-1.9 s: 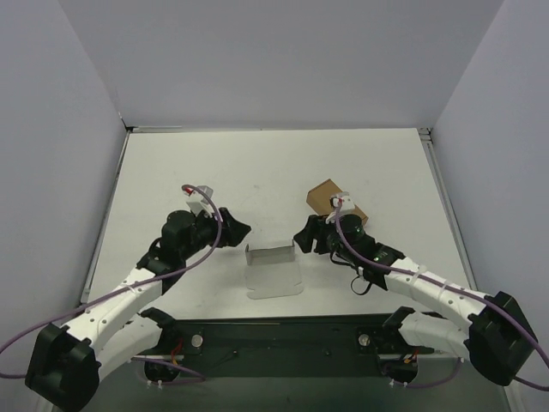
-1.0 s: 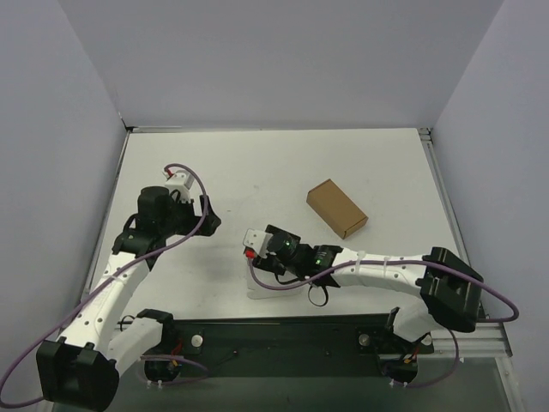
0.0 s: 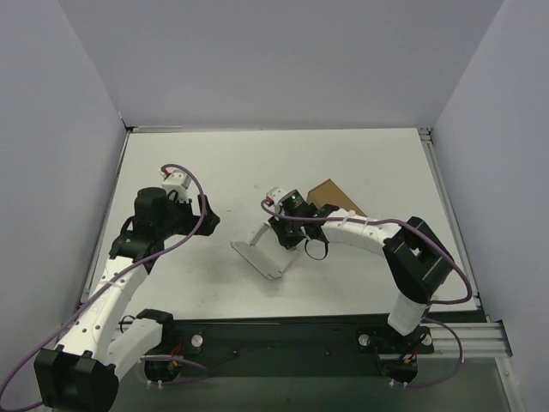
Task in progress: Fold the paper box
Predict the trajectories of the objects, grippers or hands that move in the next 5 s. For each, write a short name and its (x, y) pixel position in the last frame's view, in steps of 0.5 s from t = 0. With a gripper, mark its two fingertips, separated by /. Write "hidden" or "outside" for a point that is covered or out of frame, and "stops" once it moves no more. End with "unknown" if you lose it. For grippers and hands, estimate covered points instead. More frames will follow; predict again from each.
robot's left gripper: (193, 215)/(218, 218) (190, 218)/(215, 219) (215, 265)/(234, 259) (251, 227)/(268, 225) (229, 205)/(249, 206) (207, 258)/(226, 253) (210, 266)/(229, 259) (214, 250)/(234, 252) (224, 240)/(241, 247) (230, 241)/(240, 246) (235, 241)/(244, 246)
robot's right gripper: (280, 244)/(286, 240) (288, 241)/(305, 239) (295, 245)/(311, 244) (277, 272)/(292, 270) (296, 249)/(314, 248) (287, 248)/(303, 247) (284, 269)/(300, 267) (301, 254)/(318, 250) (289, 249)/(304, 241) (281, 241)/(293, 234) (283, 241)/(290, 236)

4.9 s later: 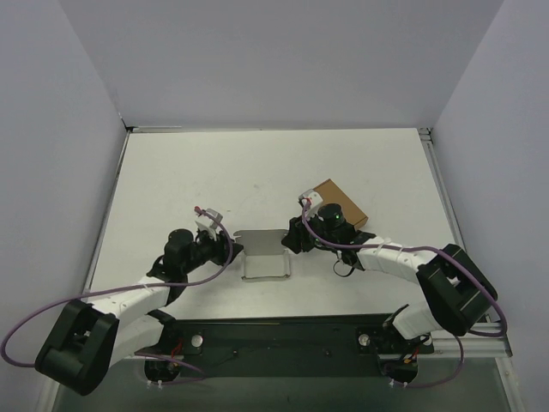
white paper box: (265, 256) (268, 253) (270, 247) (272, 246) (273, 245) (272, 246) (270, 248) (266, 251) (263, 253) (263, 257) (270, 267)
robot's left gripper: (234, 240)/(243, 245) (242, 242)/(244, 243) (246, 239)/(246, 239) (253, 236)/(253, 236) (256, 234)/(256, 234) (256, 233)/(256, 233) (251, 237)/(251, 237) (250, 243)/(250, 243) (248, 243)/(248, 243) (247, 242)/(254, 243) (246, 249)/(265, 259)
robot's right gripper: (283, 241)/(290, 236) (286, 240)/(289, 238) (286, 238)/(289, 236) (290, 239)/(294, 238) (291, 237)/(295, 236) (289, 241)/(292, 240) (287, 243)/(290, 242) (285, 249)/(289, 248) (282, 247)/(286, 247) (268, 249)/(289, 245) (279, 255)/(303, 250)

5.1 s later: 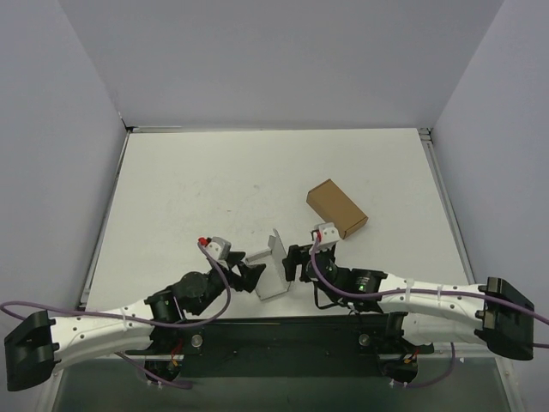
white paper box: (271, 269) (271, 269) (271, 269) (265, 275) (267, 273) (270, 270) (270, 270) (270, 270) (270, 269) (266, 257) (268, 240)
robot's left gripper: (245, 252)/(264, 263) (237, 219)/(260, 224) (231, 222)/(252, 223) (221, 221)/(243, 229) (222, 220)/(243, 221) (223, 221)/(243, 221) (234, 244)/(250, 253) (243, 247)/(252, 254) (246, 255)/(247, 255) (244, 241)/(244, 241) (253, 230)/(253, 230)
robot's right gripper: (284, 260)/(309, 255) (293, 258)/(316, 255) (276, 258)/(288, 250) (274, 260)/(277, 255) (271, 251)/(273, 241) (278, 248)/(289, 224) (292, 264)/(308, 249) (286, 261)/(300, 248) (290, 258)/(293, 255) (284, 247)/(287, 245) (289, 228)/(293, 227)

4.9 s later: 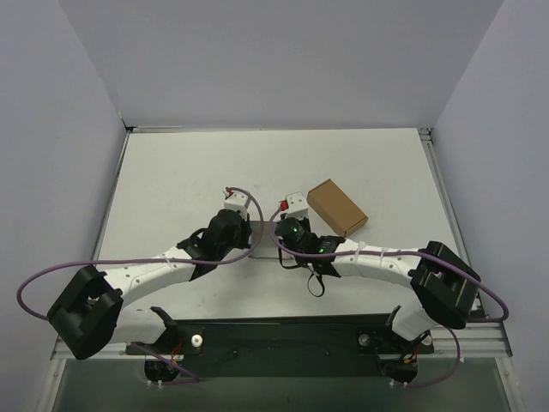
white paper box: (268, 240) (271, 240) (273, 245) (273, 250) (274, 255) (283, 259) stops
robot's left gripper: (251, 230)/(251, 230) (257, 231)/(257, 231) (257, 237)/(257, 237) (259, 244)/(259, 244) (261, 250)/(261, 250) (264, 254)/(264, 254) (265, 257)/(265, 257) (265, 261)/(266, 261) (254, 265)/(273, 278) (246, 253)/(264, 260) (256, 261)/(270, 261)
robot's right gripper: (288, 229)/(292, 228) (291, 227)/(295, 226) (291, 232)/(295, 231) (292, 238)/(296, 238) (286, 252)/(302, 250) (294, 264)/(315, 260) (298, 258)/(319, 253) (289, 254)/(309, 251) (290, 255)/(311, 254) (291, 257)/(311, 256) (292, 259)/(311, 258)

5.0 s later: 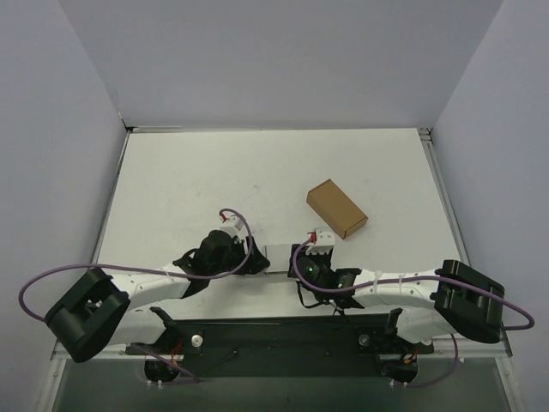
white paper box: (286, 259) (287, 258) (289, 258) (295, 260) (298, 261) (298, 262) stops
robot's left gripper: (255, 261)/(269, 262) (264, 256)/(272, 256) (269, 251)/(273, 252) (277, 251)/(282, 253) (276, 250)/(286, 252) (268, 258)/(282, 262) (271, 261)/(282, 265) (279, 261)/(284, 262) (279, 260)/(284, 261) stops
robot's right gripper: (292, 258)/(311, 258) (292, 259)/(309, 259) (294, 259)/(314, 260) (306, 264)/(318, 266) (310, 265)/(319, 267) stops

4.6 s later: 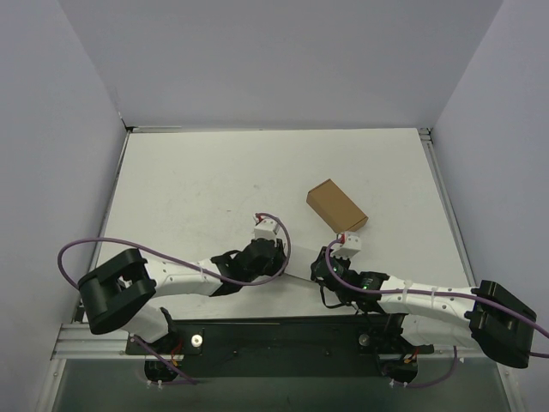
robot's left gripper: (280, 259)/(287, 261) (280, 258)/(288, 260) (285, 262)/(290, 263) (284, 263)/(291, 266) (273, 259)/(290, 267) (262, 266)/(279, 270) (266, 264)/(281, 268) (259, 258)/(275, 261) (261, 264)/(276, 266) (265, 262)/(282, 264) (255, 252)/(273, 252)
robot's right gripper: (312, 266)/(321, 268) (312, 266)/(321, 268) (315, 267)/(323, 269) (314, 269)/(326, 270) (317, 268)/(337, 269) (313, 272)/(332, 274) (316, 269)/(325, 270) (313, 266)/(320, 267) stops

